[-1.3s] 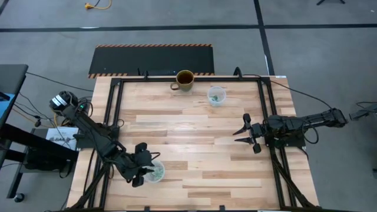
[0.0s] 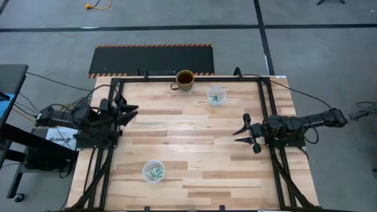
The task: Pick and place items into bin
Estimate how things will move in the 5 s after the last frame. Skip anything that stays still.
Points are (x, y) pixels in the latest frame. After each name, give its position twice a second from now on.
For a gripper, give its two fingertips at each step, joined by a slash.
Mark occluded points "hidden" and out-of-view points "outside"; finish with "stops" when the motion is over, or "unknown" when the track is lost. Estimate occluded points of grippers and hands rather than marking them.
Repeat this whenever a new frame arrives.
robot's left gripper: (138, 106)/(137, 111) (147, 112)/(147, 116) (148, 112)/(148, 115) (150, 115)/(150, 118) (149, 117)/(149, 121) (146, 114)/(146, 118) stops

